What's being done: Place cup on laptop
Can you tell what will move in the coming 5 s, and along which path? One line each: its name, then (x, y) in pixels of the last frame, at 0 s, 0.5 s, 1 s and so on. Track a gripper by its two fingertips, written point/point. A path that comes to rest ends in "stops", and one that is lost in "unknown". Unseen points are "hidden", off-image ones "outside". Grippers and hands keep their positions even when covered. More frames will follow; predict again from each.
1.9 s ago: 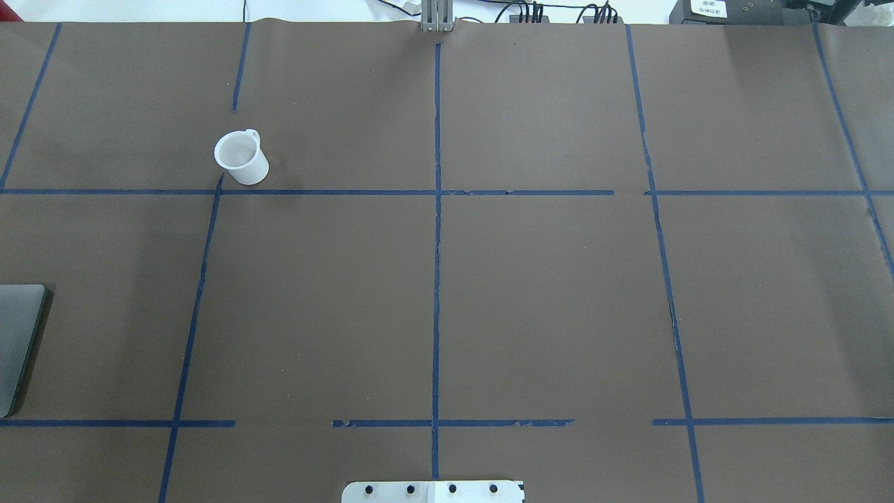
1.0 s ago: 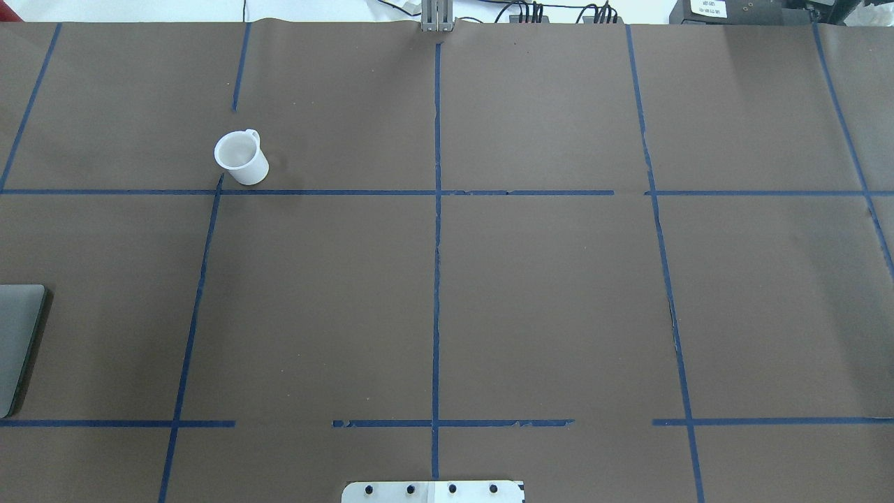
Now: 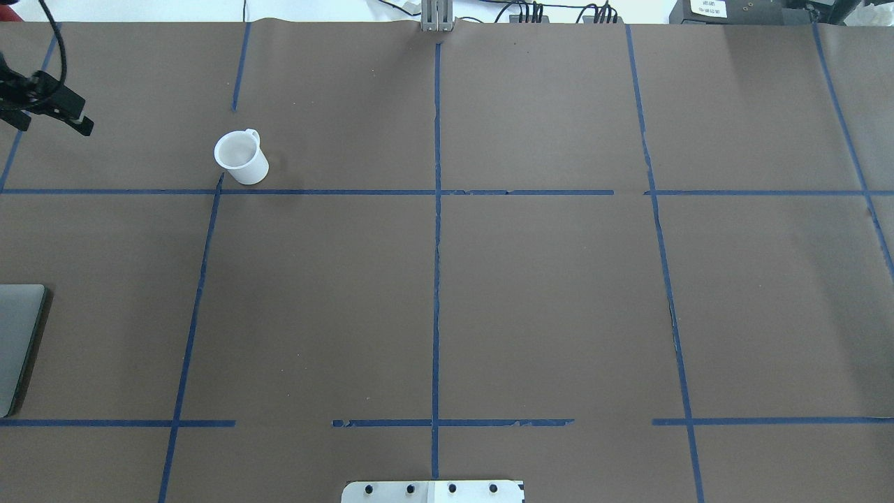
white cup with handle: (242, 156) (242, 156) (242, 156) (242, 156) (242, 156) (243, 160) (244, 156) (206, 131) hidden hidden hidden
robot's left gripper: (37, 123)/(92, 128) (120, 108)/(174, 114) (186, 94)/(235, 100) (221, 120)/(265, 126) (232, 135)/(273, 141) (243, 144)/(274, 148) (259, 142)/(266, 143) (227, 110)/(234, 111) (136, 125)/(144, 126) (2, 216)/(11, 216) outside

